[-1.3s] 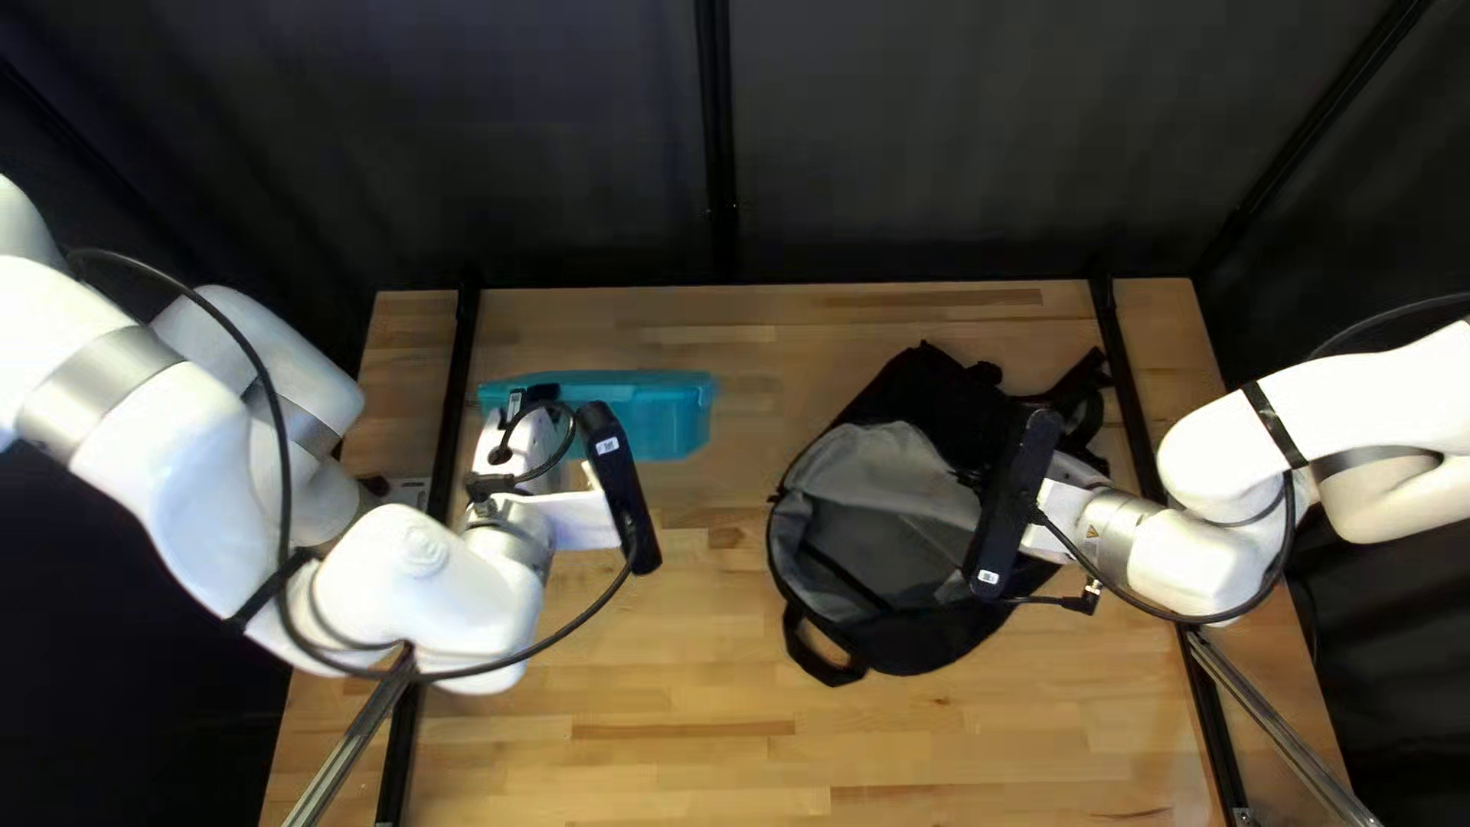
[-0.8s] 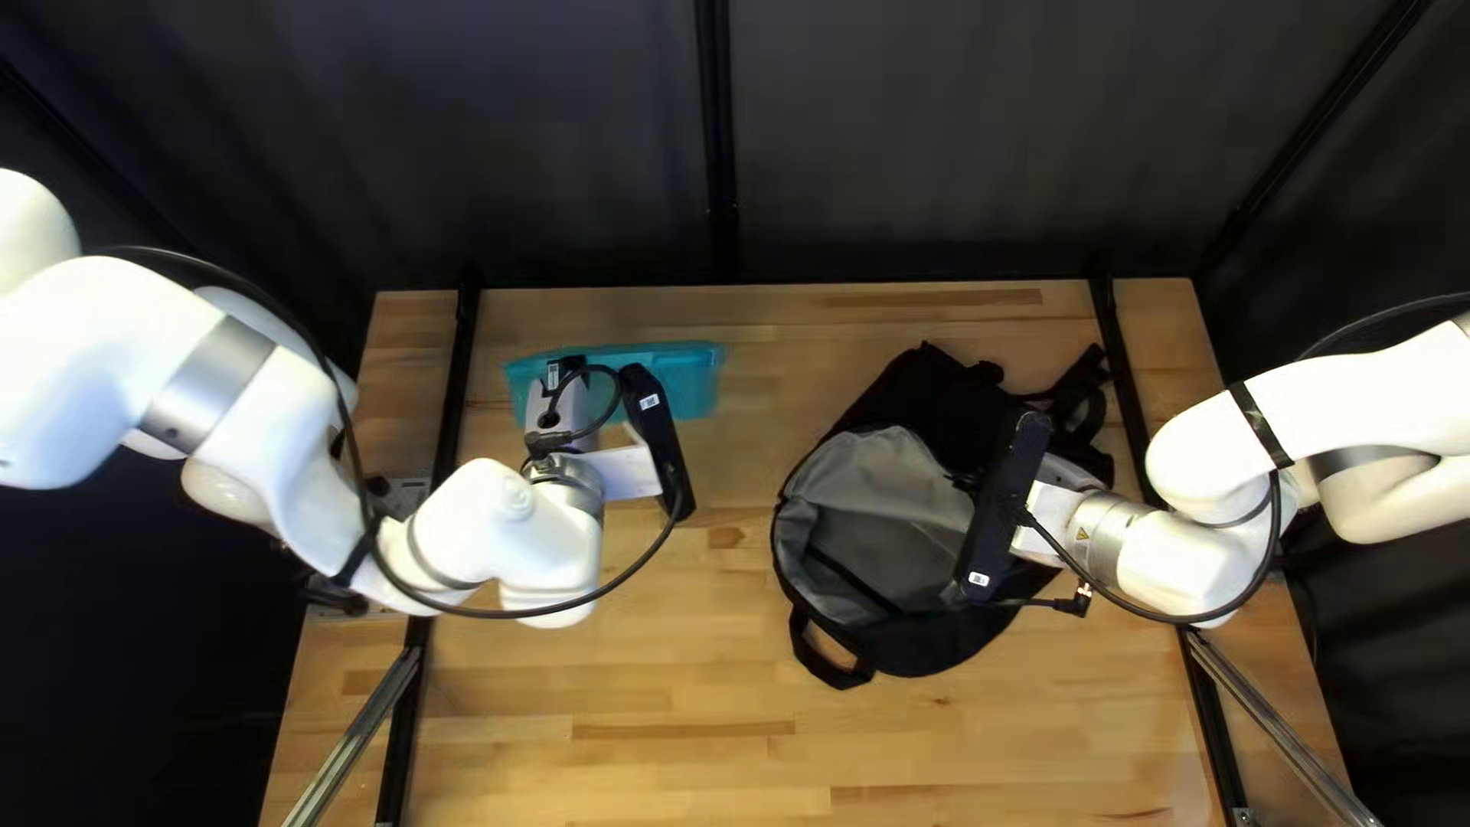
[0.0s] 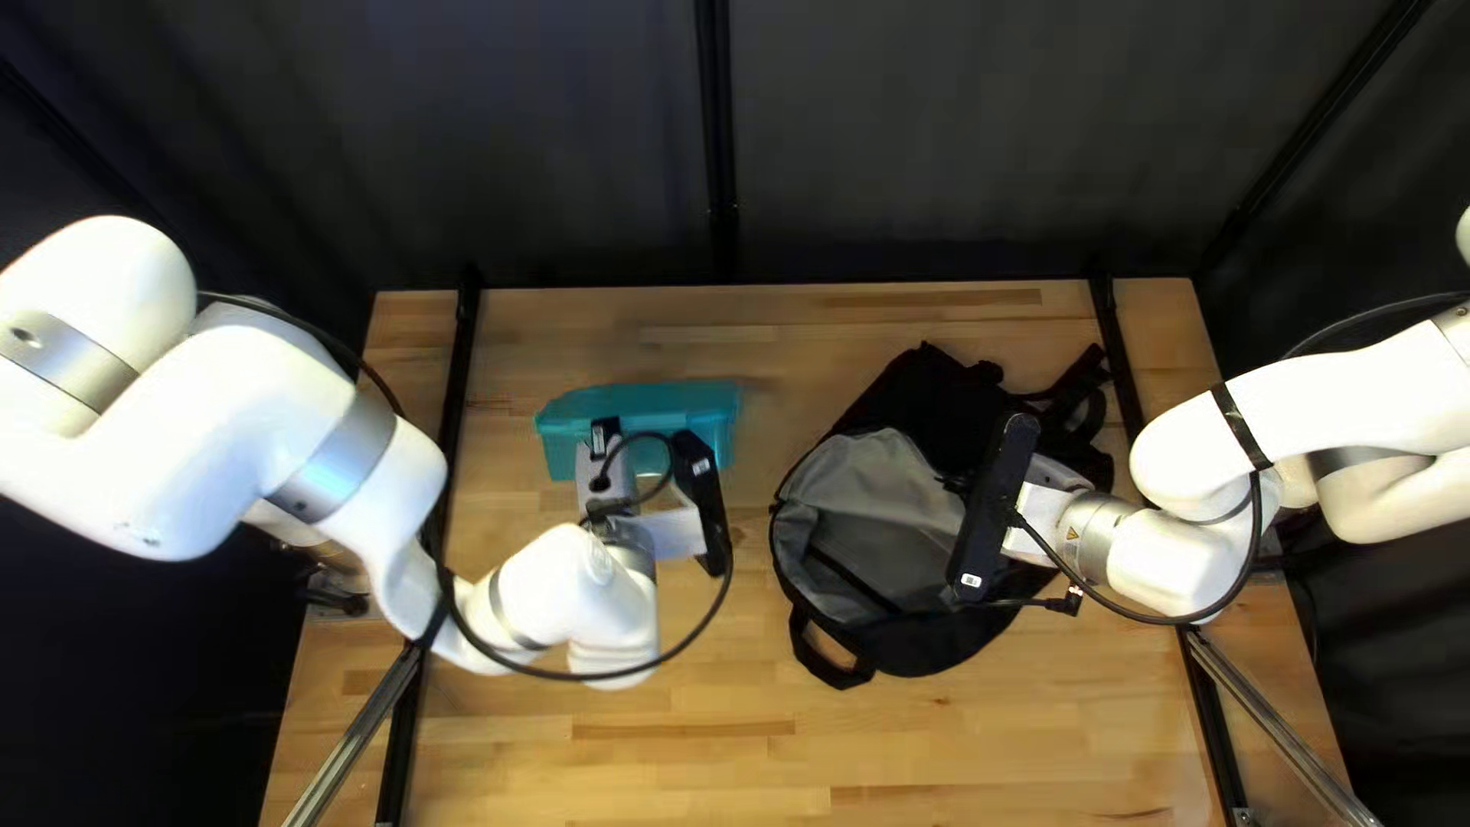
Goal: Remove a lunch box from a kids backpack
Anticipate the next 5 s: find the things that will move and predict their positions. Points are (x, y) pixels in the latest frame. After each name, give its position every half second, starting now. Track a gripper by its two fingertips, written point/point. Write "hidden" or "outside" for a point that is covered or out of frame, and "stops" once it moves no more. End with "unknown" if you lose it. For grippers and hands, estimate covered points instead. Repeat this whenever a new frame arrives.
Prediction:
teal lunch box: (639, 434) (643, 465) (643, 482) (641, 510) (640, 533) stops
robot's left gripper: (608, 430)/(608, 430) (612, 490)/(612, 490) (613, 535)/(613, 535) (610, 576)/(610, 576) (606, 605)/(606, 605) (602, 592)/(603, 668) (597, 563)/(600, 645) (577, 504)/(588, 597) (563, 479)/(578, 576) stops
robot's right gripper: (941, 472)/(941, 472) (937, 473)/(937, 473) (937, 475)/(937, 475) (934, 478)/(934, 478) (932, 479)/(932, 479) (932, 479)/(932, 479) (934, 478)/(934, 478) (936, 479)/(936, 479) (935, 516)/(953, 449) (942, 528)/(959, 449) (952, 521)/(967, 432)

